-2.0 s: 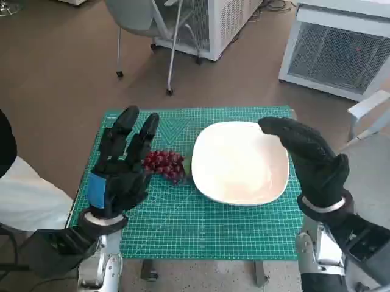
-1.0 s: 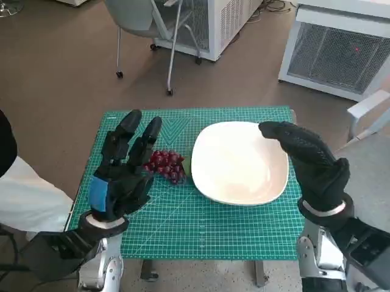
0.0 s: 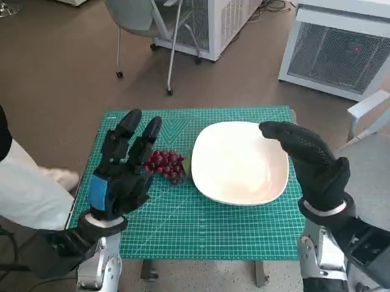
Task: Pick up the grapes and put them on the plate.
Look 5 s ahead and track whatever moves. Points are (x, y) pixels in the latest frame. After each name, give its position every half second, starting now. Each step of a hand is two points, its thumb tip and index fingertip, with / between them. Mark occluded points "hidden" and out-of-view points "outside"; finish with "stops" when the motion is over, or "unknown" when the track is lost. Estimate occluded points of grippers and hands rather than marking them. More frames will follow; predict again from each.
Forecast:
left robot hand: (152, 175)/(138, 111) (151, 173)/(138, 109) (157, 176)/(144, 109) (157, 177)/(144, 114) (156, 177)/(144, 119) (155, 178)/(144, 125) (158, 177)/(148, 132) (160, 176)/(152, 139) (161, 177)/(156, 143) (161, 178)/(159, 145) (161, 177)/(160, 149)

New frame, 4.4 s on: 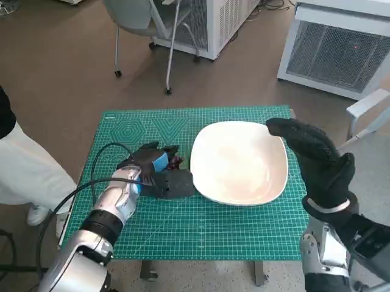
bunch of red grapes: (161, 165) (161, 166) (161, 166) (161, 167) (162, 171) (162, 172) (162, 172) (161, 166) (160, 154) (161, 141) (170, 132)
left robot hand: (161, 178)/(158, 144) (161, 177)/(160, 148) (160, 177)/(161, 152) (160, 176)/(162, 156) (161, 178)/(162, 157) (161, 179)/(162, 157) (160, 179)/(161, 158) (159, 174)/(160, 153) (157, 162)/(157, 138) (156, 150)/(154, 122) (164, 141)/(162, 110)
right gloved robot hand: (349, 155)/(268, 123) (349, 155)/(267, 123) (349, 154)/(267, 122) (349, 154)/(266, 122) (349, 153)/(266, 121) (350, 153)/(266, 121) (351, 153)/(267, 121) (354, 152)/(269, 120) (358, 151)/(272, 119) (359, 151)/(274, 118) (364, 152)/(277, 118)

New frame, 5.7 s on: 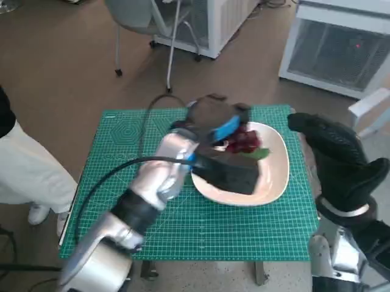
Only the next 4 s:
bunch of red grapes: (233, 141) (233, 148) (233, 155) (233, 159) stops
left robot hand: (224, 150)/(227, 116) (234, 154)/(237, 115) (245, 159)/(248, 114) (247, 155)/(252, 108) (238, 138)/(245, 94) (229, 120)/(238, 80) (195, 118)/(203, 73) (143, 137)/(139, 78) (132, 152)/(122, 90)
right gloved robot hand: (385, 161)/(289, 119) (387, 166)/(300, 122) (389, 171)/(311, 125) (389, 174)/(317, 126) (389, 174)/(313, 126) (389, 174)/(309, 126) (388, 171)/(302, 122) (375, 161)/(290, 117) (360, 156)/(279, 116)

